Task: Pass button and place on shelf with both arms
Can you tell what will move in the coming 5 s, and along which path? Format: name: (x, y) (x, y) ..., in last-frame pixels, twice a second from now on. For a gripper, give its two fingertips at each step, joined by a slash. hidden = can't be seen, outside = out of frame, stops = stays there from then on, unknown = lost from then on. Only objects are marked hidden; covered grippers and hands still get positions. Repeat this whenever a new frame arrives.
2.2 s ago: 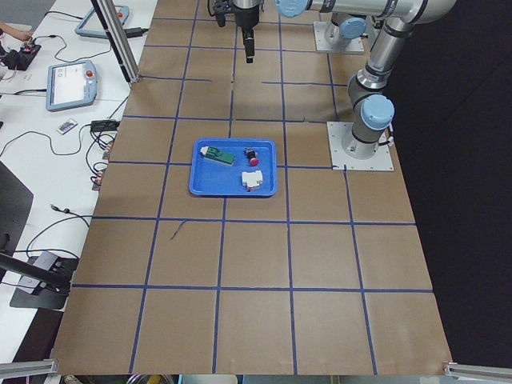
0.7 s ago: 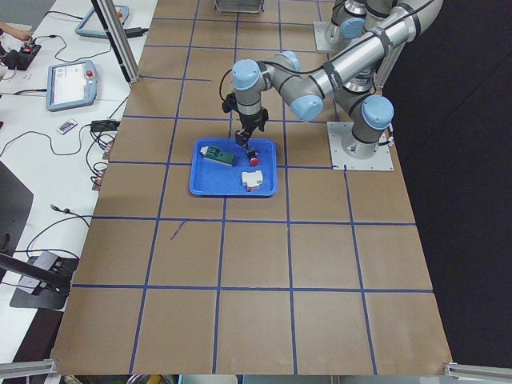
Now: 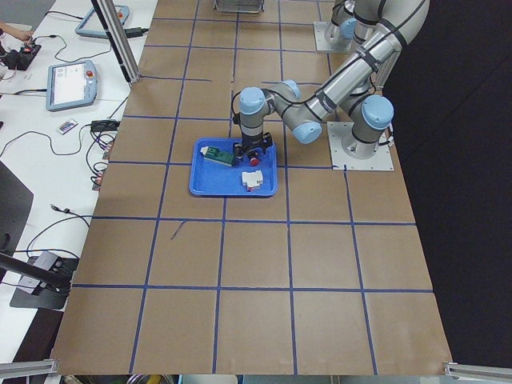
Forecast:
red and black push button: (252, 156) (252, 156) (250, 151) (247, 146) (249, 114) (252, 70) (255, 25) (254, 18) (253, 15) (253, 12) (254, 9)
robot's left gripper: (243, 163)/(263, 156) (243, 165)/(263, 158) (247, 165)/(263, 158) (249, 160)/(255, 158) (237, 121)/(244, 120) (239, 63)/(247, 63) (251, 31)/(258, 30) (248, 22)/(255, 21) (249, 20)/(256, 19) (250, 17)/(257, 15) (250, 14)/(257, 12)
robot's right gripper: outside outside outside outside outside outside outside outside outside outside outside/(253, 7)

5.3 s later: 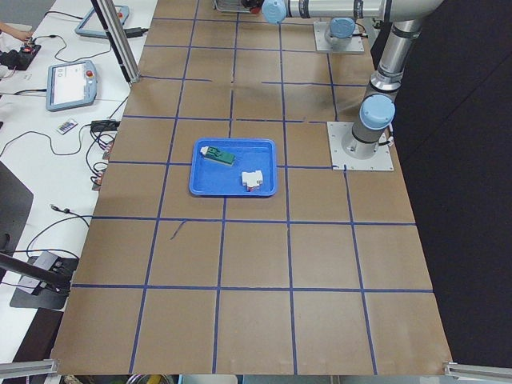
robot's left gripper: (250, 13)/(257, 12) (250, 12)/(257, 11) (250, 12)/(257, 11) (247, 10)/(260, 8) (235, 15)/(255, 10) (225, 50)/(241, 39) (233, 72)/(242, 57) (239, 69)/(243, 53) stops
robot's right gripper: outside/(253, 7) outside/(253, 6) outside/(253, 2) outside/(253, 2) outside outside outside outside outside outside outside

